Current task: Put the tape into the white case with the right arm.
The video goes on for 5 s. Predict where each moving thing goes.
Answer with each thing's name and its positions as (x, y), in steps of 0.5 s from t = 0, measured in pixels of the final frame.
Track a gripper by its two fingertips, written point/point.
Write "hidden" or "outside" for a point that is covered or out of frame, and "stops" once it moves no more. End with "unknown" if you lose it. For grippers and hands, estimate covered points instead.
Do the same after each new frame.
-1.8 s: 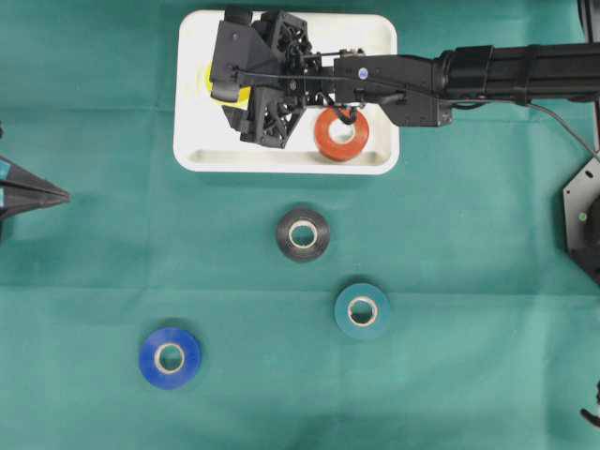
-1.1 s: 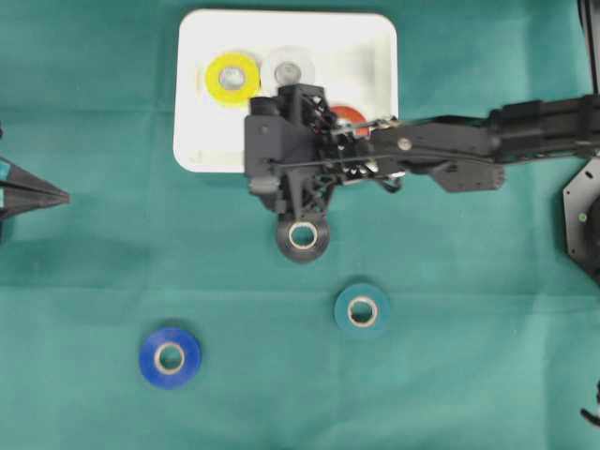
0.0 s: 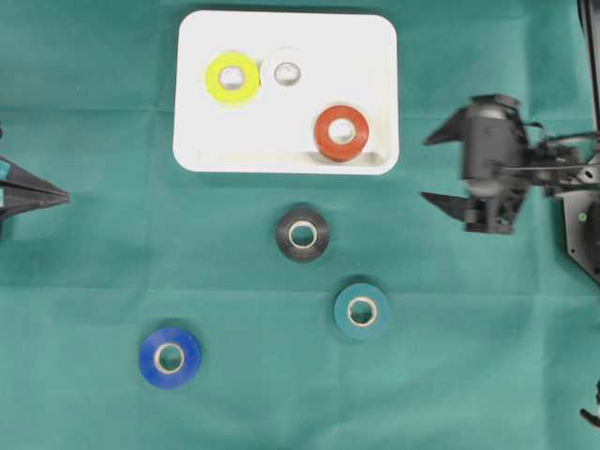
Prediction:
teal tape roll: (362, 311) (362, 311) (362, 311) (362, 311) (362, 311) (362, 311) (362, 311) (360, 308) (358, 303) (356, 298) (358, 294)
robot's right gripper: (427, 192)/(435, 142) (485, 195)/(495, 147) (485, 238)/(484, 188) (491, 264)/(483, 214) (488, 266)/(480, 216) (439, 291)/(428, 241) (375, 318)/(364, 268) (363, 311)/(355, 262) (357, 304)/(351, 256) (353, 282)/(352, 277) (353, 285)/(352, 280)

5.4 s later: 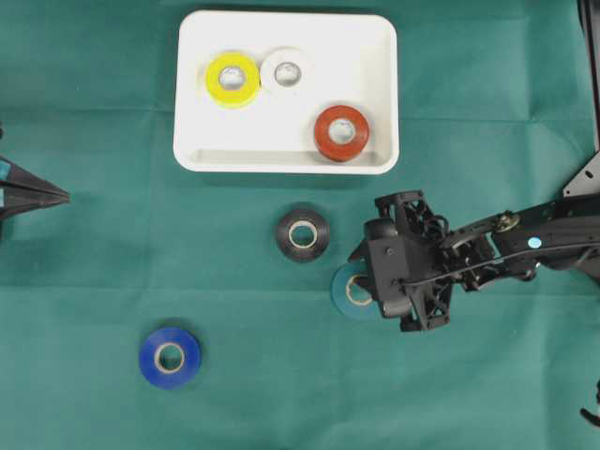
teal tape roll: (360, 291) (354, 232) (350, 164) (354, 102) (355, 81) (347, 79) (340, 78) stops
robot's right gripper: (358, 273)/(358, 268) (354, 241)/(354, 235) (354, 144)/(355, 138) (368, 61)/(371, 57) (366, 63)/(369, 59) (358, 77)/(381, 43) (393, 93)/(415, 58) (446, 116)/(468, 80) (443, 169)/(456, 129) (451, 256)/(446, 211) (421, 273)/(415, 227)

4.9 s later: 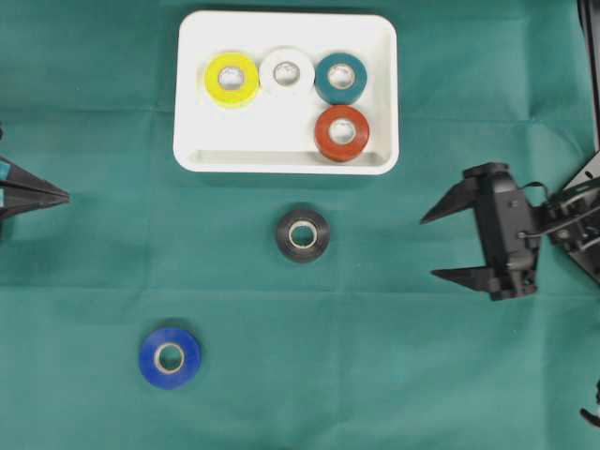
blue tape roll: (170, 358) (170, 358) (170, 358) (170, 358) (170, 358) (170, 358) (170, 358) (170, 356) (170, 346) (165, 326) (164, 257)
robot's right gripper: (437, 270)/(431, 224) (346, 293)/(339, 246) (248, 324)/(242, 276) (181, 341)/(176, 291) (156, 349)/(152, 300) (164, 343)/(166, 295) (171, 345)/(175, 299) (168, 345)/(172, 301) (173, 325)/(173, 317) (165, 318)/(166, 311) (169, 296)/(171, 289)

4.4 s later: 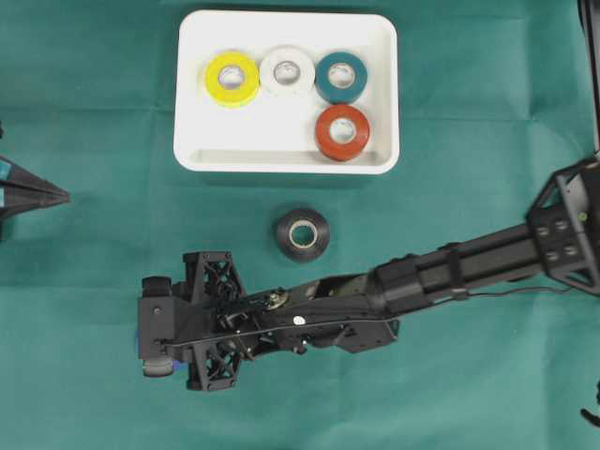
blue tape roll: (165, 341) (164, 272) (163, 203) (178, 145) (223, 128) (227, 127) (228, 127) (231, 129) stops
robot's right gripper: (170, 322)/(171, 314) (168, 305)/(170, 297) (172, 195)/(175, 188) (188, 112)/(192, 106) (237, 104)/(240, 98) (231, 107)/(235, 101) (228, 123)/(252, 83) (271, 125)/(290, 89) (351, 152)/(367, 115) (432, 167)/(446, 131) (480, 183)/(490, 146)

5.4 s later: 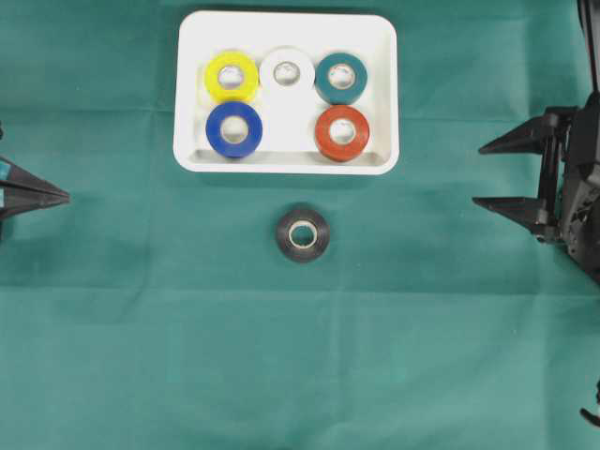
black tape roll: (303, 234) (303, 234) (303, 234) (303, 234) (303, 234) (303, 234) (303, 234) (303, 235) (303, 236) (303, 228) (305, 218)
robot's right gripper: (481, 193)/(489, 156) (489, 246)/(486, 206) (482, 252)/(477, 212) (420, 267)/(415, 226) (326, 283)/(322, 242) (298, 272)/(299, 232) (309, 273)/(310, 234) (309, 273)/(310, 234) (305, 260)/(305, 251) (305, 255)/(305, 248) (305, 243)/(306, 236)

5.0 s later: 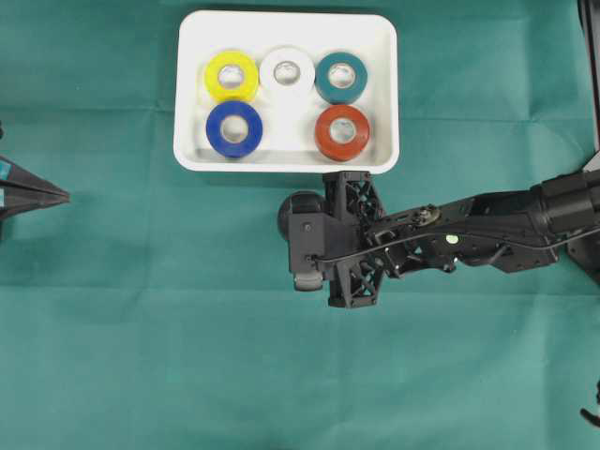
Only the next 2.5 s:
black tape roll: (305, 217) (297, 190) (293, 122) (285, 122) stops
robot's right gripper: (305, 243)/(306, 236) (297, 213)/(298, 206) (290, 139)/(292, 132) (282, 135)/(284, 128) (279, 153)/(295, 111) (303, 158)/(319, 114)

